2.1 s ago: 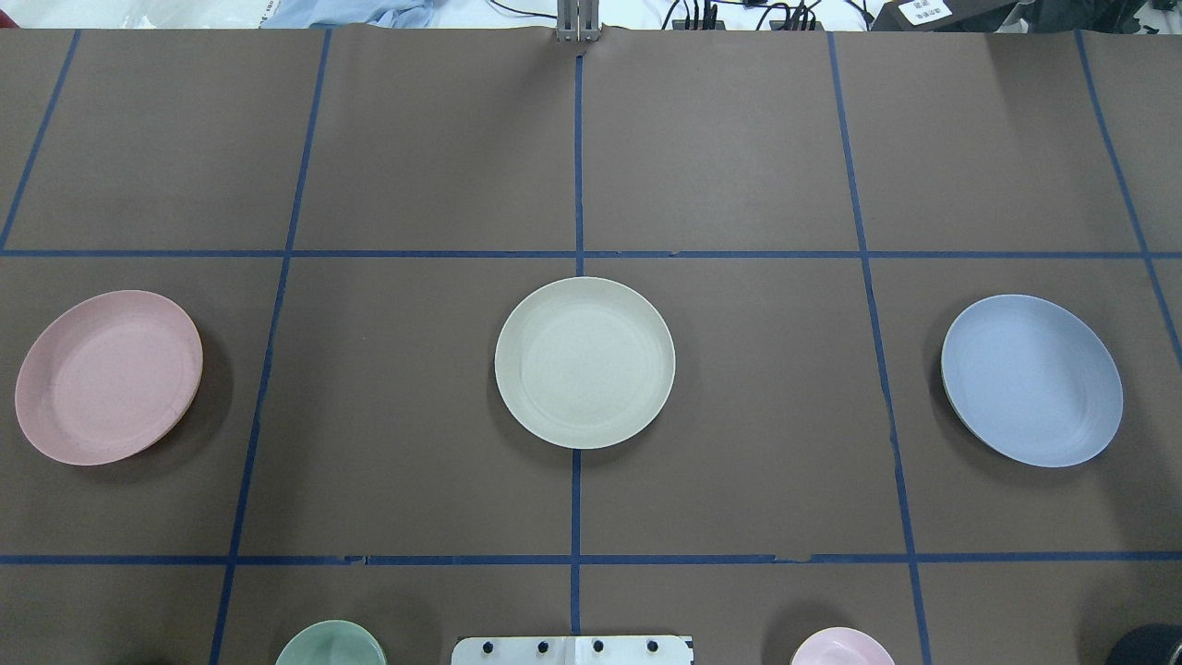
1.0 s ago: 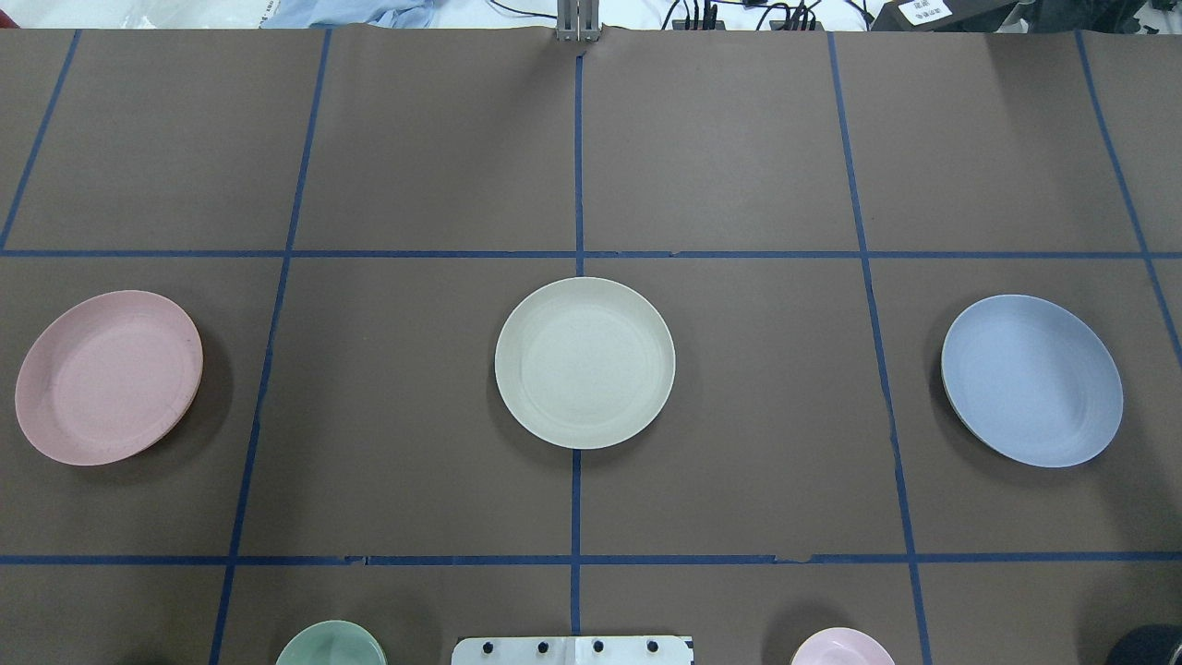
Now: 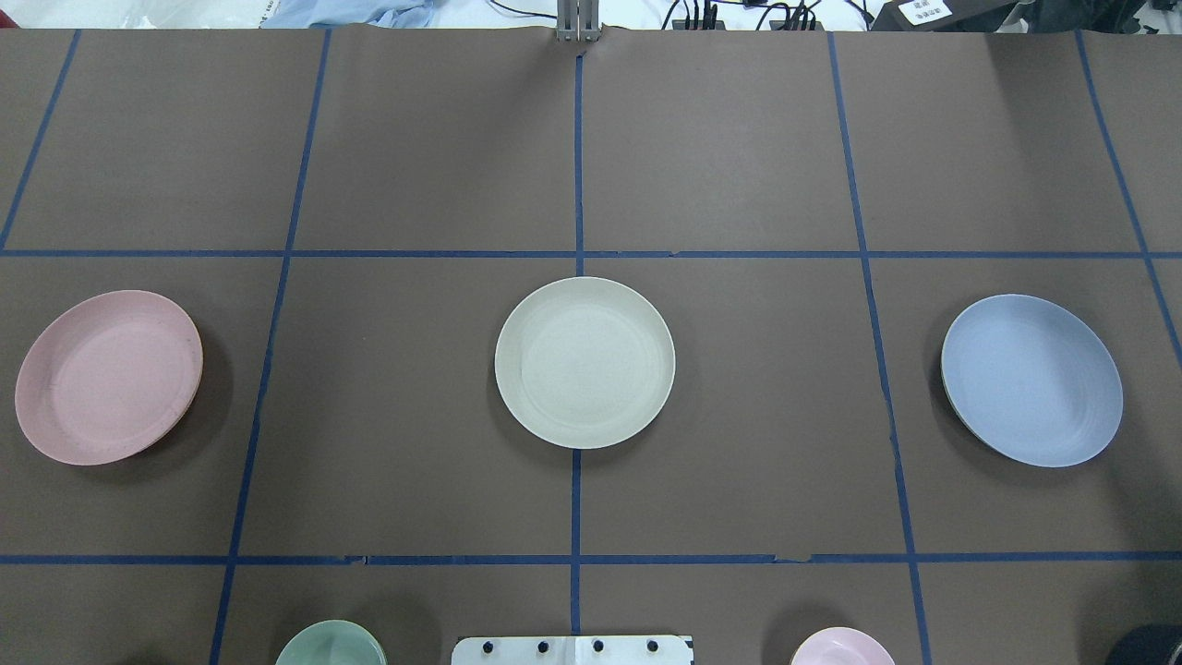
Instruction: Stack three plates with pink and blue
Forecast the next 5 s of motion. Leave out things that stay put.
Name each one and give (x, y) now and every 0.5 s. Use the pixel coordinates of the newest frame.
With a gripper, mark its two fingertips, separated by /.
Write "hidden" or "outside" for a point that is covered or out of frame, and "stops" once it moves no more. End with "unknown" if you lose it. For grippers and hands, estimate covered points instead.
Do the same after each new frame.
pink plate: (109, 377) (109, 377) (109, 377) (109, 377) (111, 378) (121, 381) (135, 359) (235, 301) (410, 296) (564, 328) (590, 348)
robot's left gripper: outside outside outside/(40, 318) (6, 335)/(57, 350) (26, 354)/(66, 367) (61, 360)/(64, 361) (52, 322)/(55, 323) (122, 246)/(125, 247) (331, 270)/(334, 270) (482, 313)/(485, 313) (502, 334)/(505, 334)
robot's right gripper: outside (1157, 238)/outside (1133, 244)/outside stops

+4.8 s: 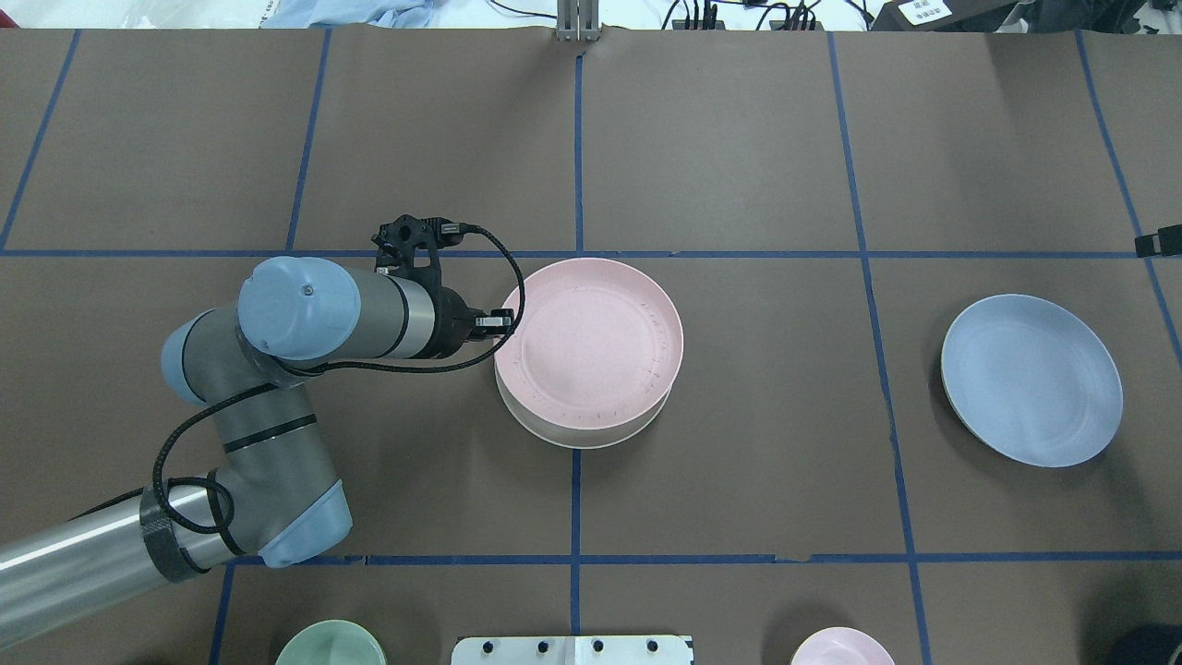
blue plate: (1032, 381) (1032, 381) (1032, 381) (1032, 381) (1032, 381) (1032, 381) (1032, 381) (968, 341) (901, 299) (804, 258) (641, 284)
robot's left gripper: (500, 327)/(503, 327) (504, 339)/(506, 339) (488, 338)/(518, 337) (423, 306)/(486, 314) (261, 245)/(321, 275) (200, 221)/(261, 257) stops
robot's right gripper: (1132, 244)/outside (1131, 244)/outside (1131, 244)/outside (1127, 257)/outside (1107, 320)/(1174, 315) (1085, 357)/(1138, 354) (1083, 370)/(1115, 367) (1091, 369)/(1101, 369) (1042, 333)/(1045, 333) (887, 250)/(890, 250) (726, 277)/(729, 277)

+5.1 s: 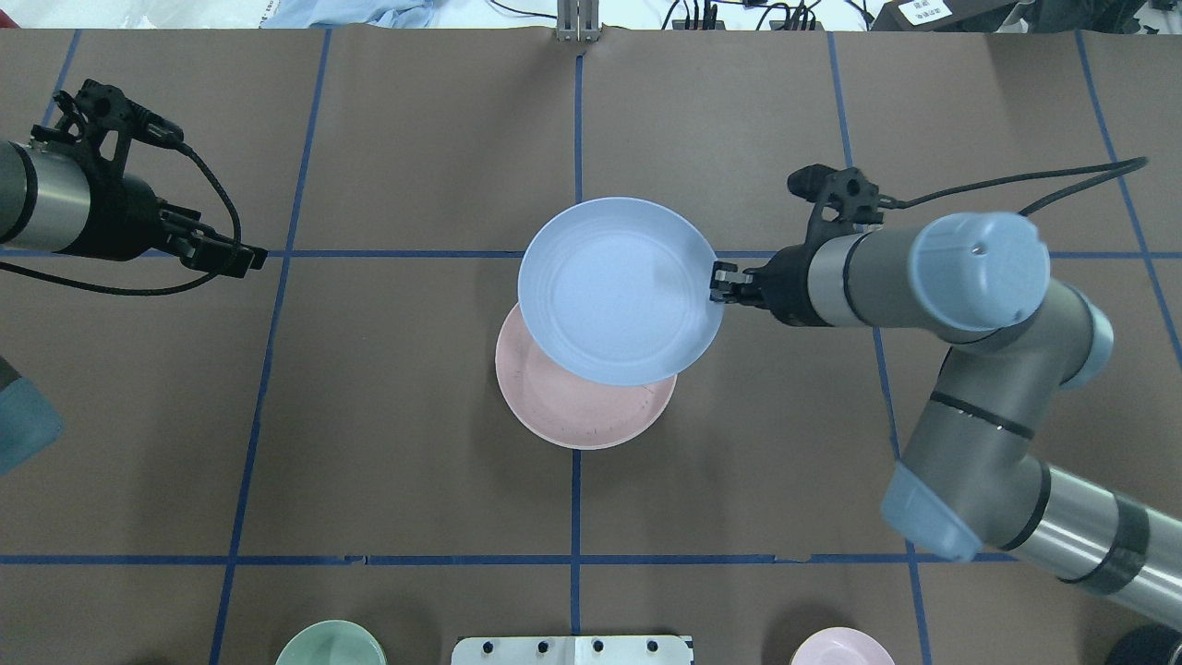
blue plate: (621, 292) (591, 344) (591, 355) stops
robot's left gripper: (200, 223)/(261, 258) (201, 223)/(262, 258) (201, 223)/(261, 259) (201, 223)/(261, 259) (200, 224)/(261, 259) (171, 222)/(233, 257) (35, 186)/(100, 234) outside outside outside outside
robot's right gripper: (712, 289)/(716, 289) (677, 341)/(681, 342) (675, 351)/(679, 352) (670, 356)/(677, 357) (645, 332)/(704, 341) (740, 245)/(814, 246) (984, 177)/(1063, 154) outside outside outside outside

